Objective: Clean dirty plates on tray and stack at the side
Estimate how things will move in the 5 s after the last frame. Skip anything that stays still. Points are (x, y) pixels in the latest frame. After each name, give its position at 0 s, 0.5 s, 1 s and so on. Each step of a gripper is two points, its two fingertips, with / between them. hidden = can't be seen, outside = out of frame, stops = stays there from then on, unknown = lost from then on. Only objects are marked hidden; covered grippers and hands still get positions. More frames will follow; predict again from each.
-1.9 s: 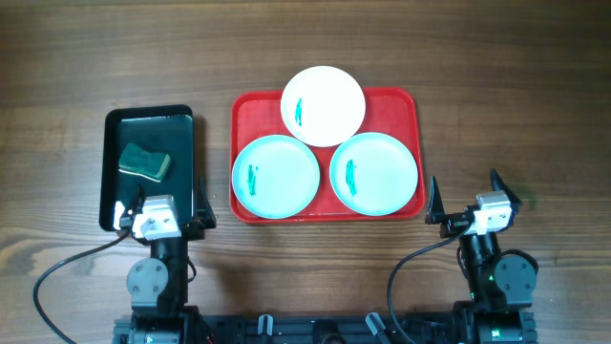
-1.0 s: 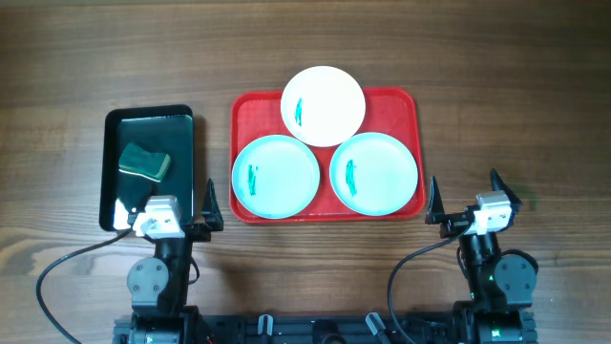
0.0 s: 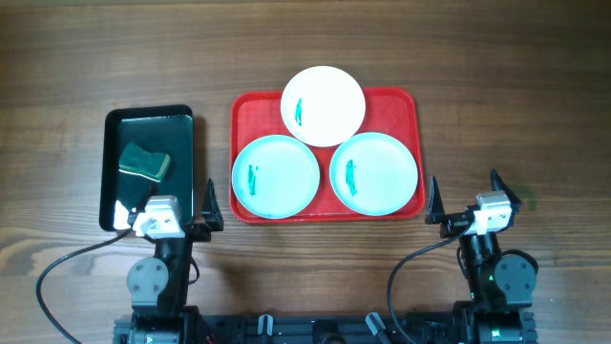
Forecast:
green sponge: (144, 162) (144, 162) (145, 162) (148, 163) (151, 166) (155, 170) stops
robot's left gripper: (157, 183)/(208, 181) (222, 179)/(254, 212) (127, 136)/(170, 109) (122, 173)/(143, 134) (155, 175)/(161, 160) (153, 191)/(167, 160) (146, 189)/(163, 150) (134, 168)/(139, 155) (140, 169)/(141, 167) (160, 188)/(173, 160) (145, 185)/(162, 146)

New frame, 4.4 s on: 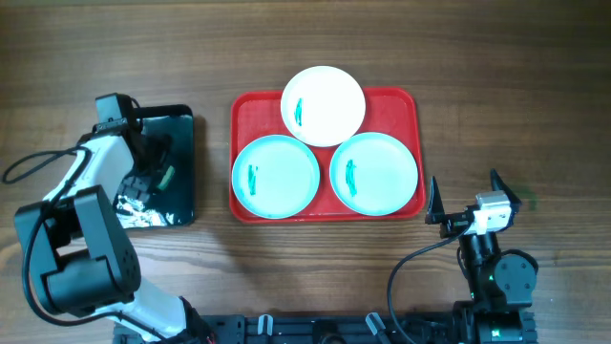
green sponge: (158, 172) (159, 172) (160, 172) (160, 171) (160, 167) (160, 163) (160, 161) (154, 155) (192, 152) (249, 166) (276, 180)
robot's left gripper: (149, 191)/(167, 152) (155, 185)/(171, 147) (145, 172)/(149, 165) (172, 173)/(172, 172) (155, 176)/(167, 148) (166, 168)/(170, 159) (149, 149)/(150, 148) (152, 155)/(152, 155) (153, 147)/(153, 147) (280, 179)/(280, 179) (267, 183)/(288, 177)

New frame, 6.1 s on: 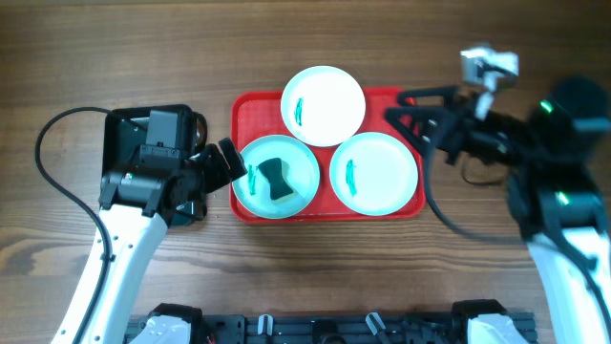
green sponge: (276, 179) (276, 179) (276, 179) (276, 178) (270, 177) (257, 179) (248, 179) (258, 174) (260, 165) (239, 155) (214, 145)
robot's left gripper: (197, 181)/(240, 159) (197, 182)/(240, 159) (198, 182)/(241, 160) (205, 180)/(237, 163) (255, 173)/(272, 164) (271, 180)/(275, 178) (235, 171)/(235, 171) (263, 169)/(263, 169) (242, 155)/(242, 155) (251, 164)/(251, 164) (206, 133)/(206, 133)
robot's right gripper: (378, 97)/(390, 86) (294, 118)/(312, 117) (306, 158)/(318, 156) (312, 165)/(318, 164) (312, 166)/(313, 166) stops

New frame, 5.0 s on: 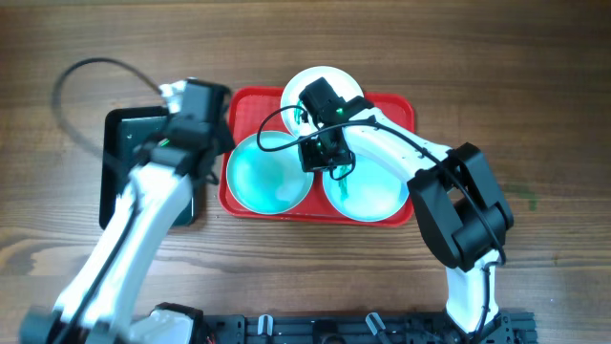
green sponge: (214, 145) (167, 161) (159, 164) (171, 150) (200, 151) (232, 156) (237, 154) (195, 150) (167, 160) (162, 162) (162, 162)
light blue plate: (270, 172) (267, 148) (277, 107) (280, 140) (277, 157) (273, 165) (270, 170) (276, 157) (280, 112) (292, 108) (423, 106)
robot's left gripper: (206, 133)/(206, 133) (141, 156)/(141, 156) (144, 157)/(144, 157) (153, 154)/(153, 154) (239, 150)/(239, 149) (248, 150)/(248, 150) (237, 153)/(237, 153) (180, 131)/(180, 131) (144, 152)/(144, 152) stops
robot's right gripper: (310, 169)/(310, 169) (310, 123)/(310, 122) (306, 92)/(307, 92) (321, 125)/(322, 125) (307, 172)/(308, 172) (310, 162)/(310, 162) (309, 161)/(310, 161) (312, 160)/(312, 160) (291, 83)/(291, 83) (316, 100)/(316, 99) (477, 111)/(477, 111)

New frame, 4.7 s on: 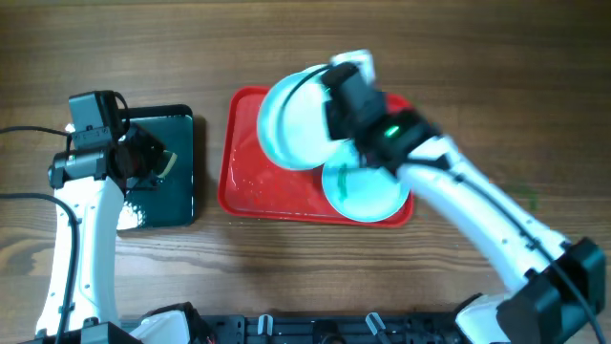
green sponge: (162, 162) (163, 162) (165, 161) (172, 159) (174, 159) (182, 154) (218, 144) (229, 148) (255, 156) (263, 166) (271, 165)
light blue plate: (302, 119) (434, 113) (460, 132) stops
white plate: (327, 104) (327, 104) (327, 104) (327, 104) (298, 115) (276, 141) (274, 145) (276, 148) (276, 157) (276, 162) (276, 164)
robot's left gripper: (148, 154)/(148, 154) (148, 154)/(148, 154) (151, 153)/(151, 153) (160, 150)/(160, 150) (160, 150)/(160, 149) (169, 144)/(169, 144) (214, 140)/(215, 140) (224, 143)/(224, 143) (260, 150)/(260, 150) (248, 160)/(248, 160) (268, 157)/(268, 157)
robot's right gripper: (346, 101)/(346, 101) (502, 140)/(502, 140) (464, 113)/(483, 126) (350, 101)/(382, 108) (339, 119)/(343, 120) (314, 151)/(318, 151) (312, 144)/(324, 144) (316, 150)/(316, 150) (313, 153)/(314, 153) stops

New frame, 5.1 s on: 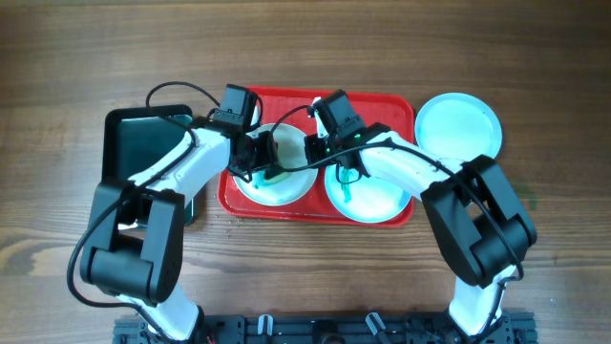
green sponge: (272, 165) (231, 165) (190, 165) (168, 160) (220, 144) (239, 153) (259, 161) (248, 162) (193, 152) (173, 153) (164, 157)
white plate: (276, 164) (283, 146) (291, 128) (294, 121) (282, 152) (279, 153) (277, 153) (275, 152) (277, 147) (288, 139) (302, 131)
robot's left gripper: (272, 161)/(272, 161) (221, 147)/(221, 147) (133, 155)/(133, 154) (145, 153)/(145, 153) (226, 141)/(226, 141) (273, 162)/(273, 162) (235, 155)/(235, 155) (260, 173)/(260, 173) (196, 140)/(196, 140) (139, 154)/(139, 154) (141, 153)/(141, 153)
robot's right gripper: (312, 153)/(312, 153) (308, 154)/(309, 154) (312, 108)/(313, 108) (322, 112)/(322, 111) (320, 150)/(320, 149) (318, 149)/(318, 149) (314, 151)/(315, 151) (315, 151)/(315, 151) (315, 140)/(315, 140) (284, 92)/(285, 92) (307, 90)/(308, 90)

